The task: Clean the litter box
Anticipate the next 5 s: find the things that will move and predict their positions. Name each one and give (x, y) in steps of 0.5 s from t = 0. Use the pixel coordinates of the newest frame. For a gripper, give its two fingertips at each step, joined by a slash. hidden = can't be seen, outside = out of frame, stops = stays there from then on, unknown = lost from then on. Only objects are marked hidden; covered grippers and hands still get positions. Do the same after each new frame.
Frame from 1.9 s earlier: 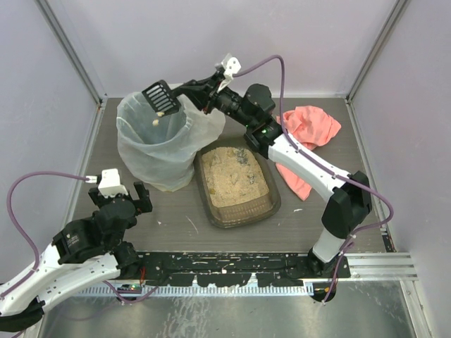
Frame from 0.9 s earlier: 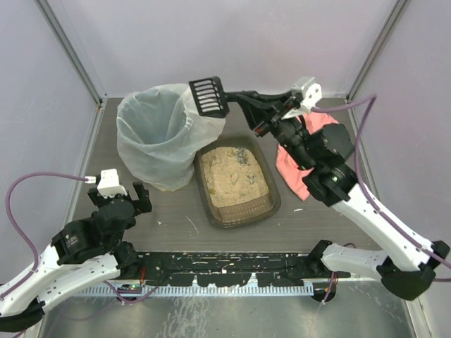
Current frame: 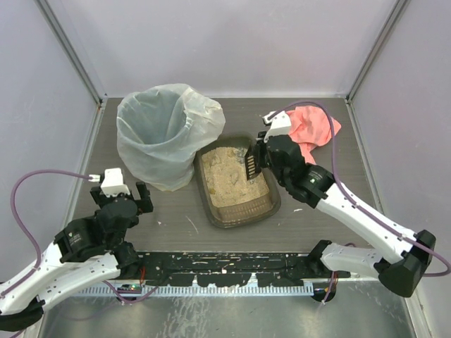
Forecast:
black slotted litter scoop: (252, 163) (253, 169) (252, 169) (247, 168) (244, 170) (244, 174) (243, 172) (240, 160) (240, 152) (243, 152) (244, 153)
robot's left gripper: (119, 193)/(147, 190) (119, 193)/(148, 190) (131, 190)/(158, 190) (155, 188)/(181, 191) (156, 188)/(183, 192) (146, 189)/(173, 190) stops
robot's right gripper: (257, 146)/(262, 145) (254, 153)/(258, 152) (256, 153)/(260, 153) (253, 153)/(257, 153) (248, 156)/(251, 156) (255, 162)/(258, 163) (263, 162)/(265, 164) (266, 149)/(267, 151) (269, 143)/(270, 145) (273, 147)/(273, 149) (275, 146)/(275, 148)

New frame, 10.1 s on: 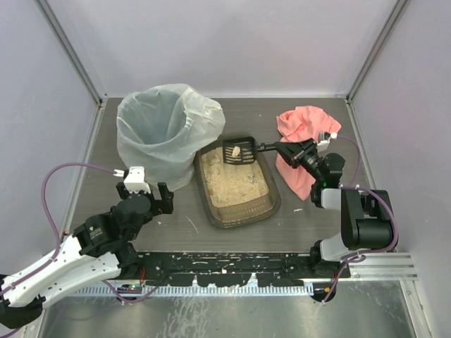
black slotted litter scoop: (244, 150) (246, 152) (240, 149) (225, 119) (209, 105) (193, 98) (177, 91) (221, 107) (249, 145) (249, 156) (244, 154)
robot's right gripper: (276, 143)/(276, 145) (277, 145)/(277, 147) (270, 142)/(271, 144) (264, 109)/(264, 111) (218, 86)/(220, 87) (192, 86)/(195, 84) (188, 79)/(191, 75) (244, 100)/(248, 97) (259, 135)/(263, 134) (246, 137)/(251, 136) (239, 132)/(242, 130)

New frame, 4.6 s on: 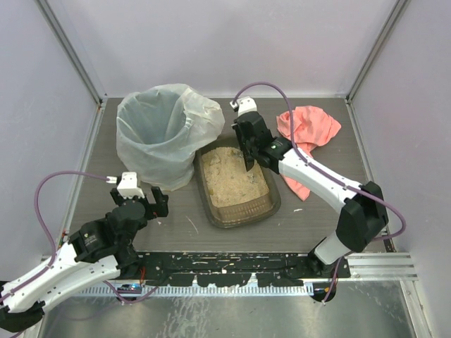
black slotted litter scoop: (247, 156) (243, 153) (238, 152) (235, 151) (237, 150) (237, 153) (235, 155) (239, 154) (247, 154) stops
robot's right gripper: (243, 137)/(247, 135) (237, 132)/(241, 130) (234, 132)/(238, 130) (228, 133)/(231, 131) (243, 131)/(246, 130) (250, 139)/(252, 140) (250, 144)/(252, 145) (263, 135)/(265, 136) (275, 146)/(275, 148) stops

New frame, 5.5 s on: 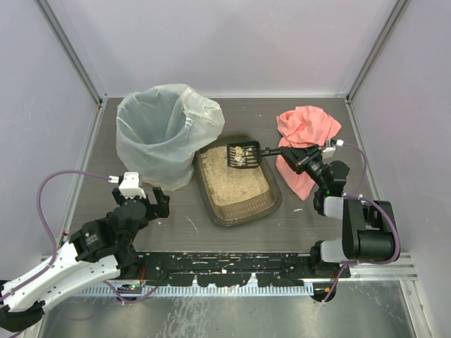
black slotted litter scoop: (248, 154) (245, 157) (241, 158) (239, 156) (239, 151) (212, 122) (181, 97) (164, 107) (157, 115) (155, 110) (156, 110)
robot's right gripper: (279, 147)/(279, 149) (275, 149)/(275, 151) (270, 150)/(270, 151) (272, 149)/(273, 150) (272, 146)/(272, 147) (259, 103)/(259, 105) (208, 83)/(210, 84) (176, 93)/(179, 90) (156, 119)/(158, 115) (160, 106)/(163, 101) (159, 116)/(162, 112)

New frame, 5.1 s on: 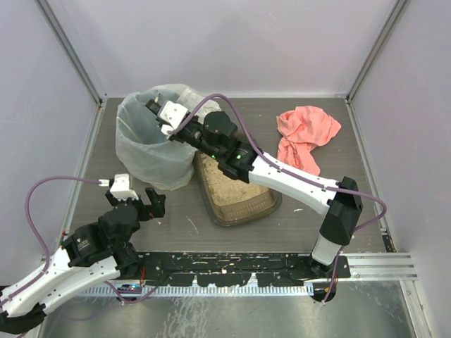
black slotted litter scoop: (156, 110) (185, 125) (214, 141) (242, 156) (241, 158) (239, 159) (236, 159) (234, 159) (236, 156) (241, 153) (243, 152)
robot's right gripper: (159, 115)/(161, 111) (174, 108)/(177, 104) (254, 115)/(258, 115) (262, 141)/(266, 142) (261, 151)/(265, 151) (253, 142)/(257, 142) (246, 147)/(249, 148) (247, 151)/(250, 152) (257, 143)/(259, 145) (271, 142)/(272, 144) (274, 146)/(274, 148)

